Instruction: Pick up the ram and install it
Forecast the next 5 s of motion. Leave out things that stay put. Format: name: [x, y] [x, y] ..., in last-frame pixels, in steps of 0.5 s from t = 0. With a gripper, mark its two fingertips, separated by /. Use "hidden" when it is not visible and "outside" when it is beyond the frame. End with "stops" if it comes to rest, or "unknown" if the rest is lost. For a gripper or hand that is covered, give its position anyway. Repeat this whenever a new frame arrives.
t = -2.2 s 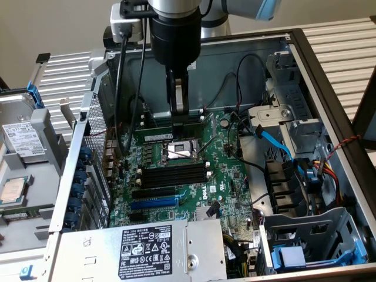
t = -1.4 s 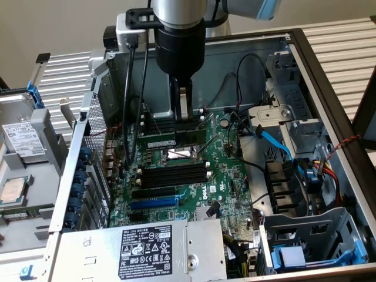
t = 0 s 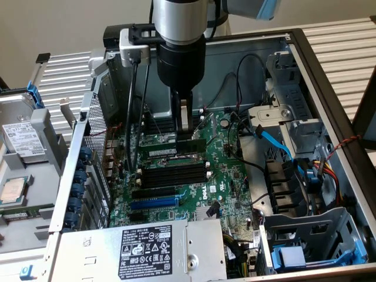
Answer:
green RAM stick: [173, 149] [173, 152] [174, 156] [175, 162] [175, 163] [175, 164] [175, 165] stops
black robot gripper: [183, 150]/[183, 146] [183, 153]/[183, 149] [183, 157]/[183, 154] [183, 163]/[183, 159] [183, 164]/[183, 160] [183, 165]/[183, 161] [183, 166]/[183, 162] stops

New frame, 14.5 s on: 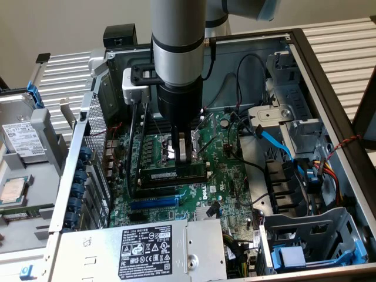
black robot gripper: [182, 174]/[182, 170] [182, 176]/[182, 169] [182, 177]/[182, 167] [181, 174]/[181, 164] [180, 172]/[179, 162] [179, 170]/[178, 160] [178, 168]/[177, 159] [177, 167]/[177, 159] [177, 165]/[177, 160] [176, 165]/[176, 162] [174, 165]/[174, 162]

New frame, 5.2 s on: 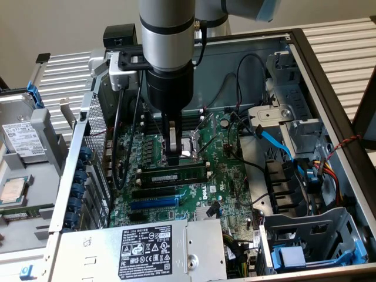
black robot gripper: [173, 165]/[173, 162] [173, 166]/[173, 163] [173, 167]/[173, 164] [173, 168]/[173, 165] [174, 169]/[174, 166] [175, 170]/[175, 167] [175, 170]/[175, 167] stops

